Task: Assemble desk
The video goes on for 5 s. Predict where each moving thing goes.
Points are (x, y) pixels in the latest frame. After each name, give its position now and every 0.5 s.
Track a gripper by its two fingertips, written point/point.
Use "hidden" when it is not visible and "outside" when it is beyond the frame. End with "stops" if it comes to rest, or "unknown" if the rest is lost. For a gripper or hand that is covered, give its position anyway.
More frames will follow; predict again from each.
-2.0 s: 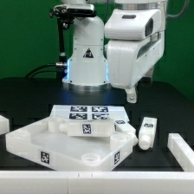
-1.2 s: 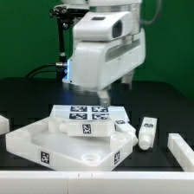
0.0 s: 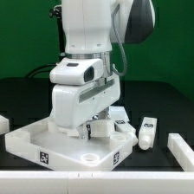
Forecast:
white square desk top: (69, 145) (68, 145) (66, 145) (65, 145) (64, 145) stops
white desk leg: (88, 128) (86, 128) (85, 128) (84, 129) (84, 131) (84, 134) (81, 136) (79, 137) (76, 139) (74, 140) (74, 140)
gripper: (86, 139)/(99, 129) (89, 137)/(97, 130) (89, 118)/(98, 111) (87, 137)/(96, 129) (84, 139)/(99, 127) (79, 138)/(98, 124) (63, 142)/(83, 128) (58, 144)/(78, 129) (48, 147)/(69, 133) (61, 140)/(82, 127) (59, 147)/(80, 133)

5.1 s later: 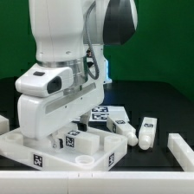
white desk leg: (74, 140) (75, 139) (74, 116) (74, 97) (55, 98) (44, 101) (23, 108) (30, 113) (32, 115) stops
gripper: (59, 147)/(80, 133) (66, 143)/(75, 137) (61, 107)/(73, 103) (65, 98)/(76, 96) (48, 99)/(59, 97) (40, 100)/(52, 100) (16, 107)/(27, 107) (26, 115)/(37, 114) (20, 115)/(46, 114) (37, 98)/(66, 95) (63, 101)/(91, 99)

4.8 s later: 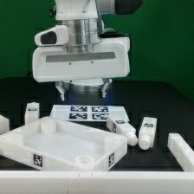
white desk leg: (122, 129) (122, 129) (122, 129) (122, 129) (122, 128) (127, 122) (129, 119) stops
gripper: (66, 100)/(96, 98) (72, 104)/(100, 103) (106, 116)/(134, 113) (106, 129)/(132, 125) (110, 130)/(128, 128) (118, 123)/(129, 123) (124, 120)/(135, 119) (122, 120)/(133, 120) (112, 120)/(138, 120) (111, 120)/(137, 120) (115, 108)/(141, 107)

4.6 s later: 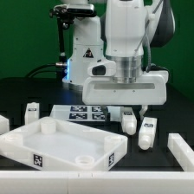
white desk leg: (129, 120) (129, 120) (129, 120) (129, 120) (129, 120) (129, 120) (129, 120) (129, 120) (131, 120) (133, 119) (134, 119)
white desk leg: (148, 133) (148, 133) (148, 133) (148, 133) (148, 133) (148, 133) (148, 133) (150, 131) (160, 121) (171, 112) (175, 109)
gripper: (111, 120)/(137, 120) (115, 99)/(142, 97) (117, 84)/(146, 81) (133, 107)/(162, 107) (139, 111)/(169, 112) (137, 128)/(169, 129) (136, 132)/(168, 133) (133, 129)/(163, 130) (136, 133)/(160, 134) (151, 122)/(165, 122) (170, 107)/(183, 107)

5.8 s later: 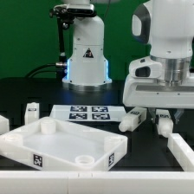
white square desk top: (63, 145) (63, 145) (63, 145) (63, 145) (63, 145) (63, 145) (63, 145) (67, 146) (71, 147) (75, 147) (90, 150)
gripper: (160, 123)/(173, 123) (155, 122)/(180, 122) (139, 99)/(168, 96) (125, 106)/(155, 102) (89, 116)/(114, 110) (83, 124)/(107, 116) (78, 138)/(99, 130) (84, 136)/(92, 132) (89, 132)/(90, 131) (91, 133)/(91, 132) (105, 135)/(105, 134)

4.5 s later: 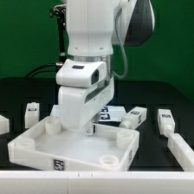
white square desk top: (75, 147) (90, 150) (106, 153) (121, 155) (126, 156) stops
gripper: (91, 133)/(91, 132) (105, 135)/(105, 134) (103, 140)/(103, 139) (118, 142)/(118, 141) (119, 142)/(118, 141) (120, 141)/(120, 132) (129, 127)/(135, 118) (123, 117)/(144, 112) (121, 116)/(149, 112) (121, 114)/(152, 114) (121, 114)/(152, 114)

